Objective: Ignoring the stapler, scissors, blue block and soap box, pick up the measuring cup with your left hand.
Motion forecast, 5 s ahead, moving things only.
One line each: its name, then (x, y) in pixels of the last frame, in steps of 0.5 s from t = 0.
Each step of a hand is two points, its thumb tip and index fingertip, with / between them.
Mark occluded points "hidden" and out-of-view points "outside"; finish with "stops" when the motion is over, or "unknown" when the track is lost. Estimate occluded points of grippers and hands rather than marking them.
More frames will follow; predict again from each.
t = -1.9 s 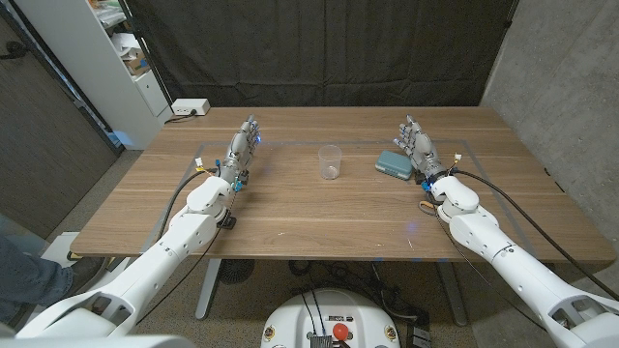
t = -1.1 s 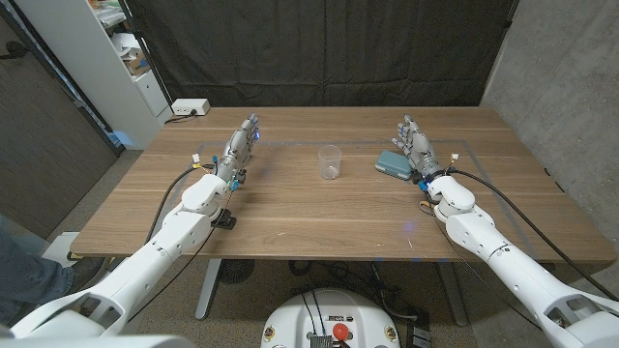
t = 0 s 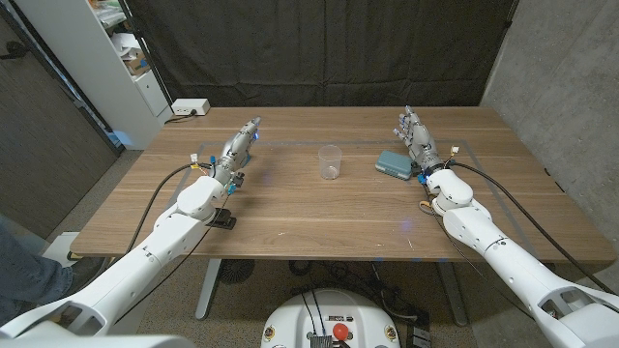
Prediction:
left robot hand: (258, 119)/(257, 120) (264, 123)/(259, 119) (271, 128)/(261, 120) (279, 135)/(265, 121) (288, 140)/(269, 121) (295, 146)/(274, 122) (301, 153)/(278, 126) (304, 159)/(281, 132) (309, 163)/(286, 137) (314, 167)/(293, 139) (318, 170)/(297, 142)
right robot hand: (407, 107)/(400, 116) (407, 106)/(400, 115) (407, 107)/(400, 116) (407, 108)/(400, 117) (408, 108)/(401, 117) (409, 109)/(401, 117) (410, 110)/(402, 118) (412, 111)/(403, 120) (413, 113)/(404, 122) stops

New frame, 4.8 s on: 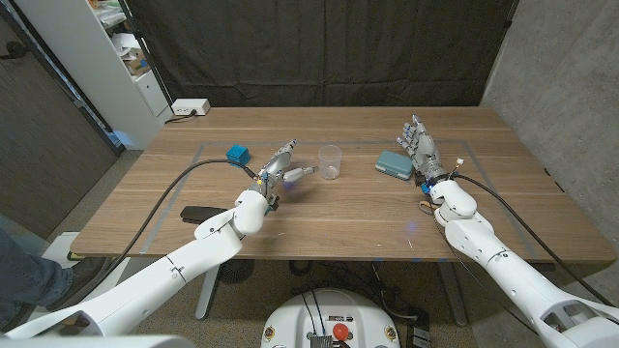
clear plastic measuring cup: (330, 161) (330, 161) (330, 161) (330, 161) (330, 161) (329, 161) (329, 160) (328, 157) (325, 153) (323, 150) (321, 147)
left robot hand: (315, 169)/(295, 141) (322, 170)/(301, 143) (325, 170)/(304, 143) (328, 170)/(308, 143) (330, 169)/(312, 142) (330, 168)/(314, 142) (330, 168)/(316, 143) (330, 165)/(316, 145) (329, 162)/(316, 145) (327, 158)/(316, 142) (325, 156)/(316, 139)
right robot hand: (415, 116)/(405, 125) (418, 118)/(408, 126) (420, 118)/(410, 126) (421, 118)/(412, 127) (423, 118)/(414, 127) (425, 118)/(416, 127) stops

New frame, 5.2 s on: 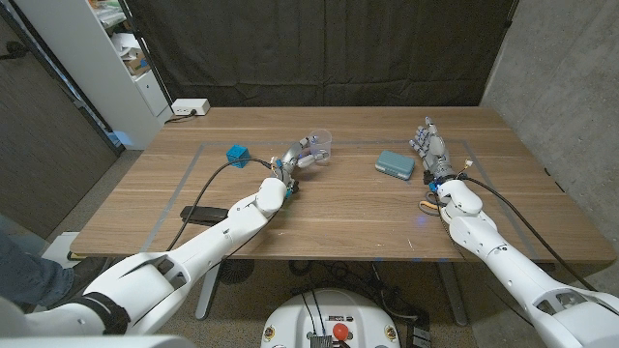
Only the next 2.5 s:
clear plastic measuring cup: (320, 146) (318, 142) (315, 137) (314, 132) (313, 127) (314, 121)
left robot hand: (324, 155)/(315, 138) (322, 152)/(313, 135) (320, 148)/(311, 130) (319, 144)/(310, 126) (318, 139)/(310, 119) (319, 133)/(310, 113)

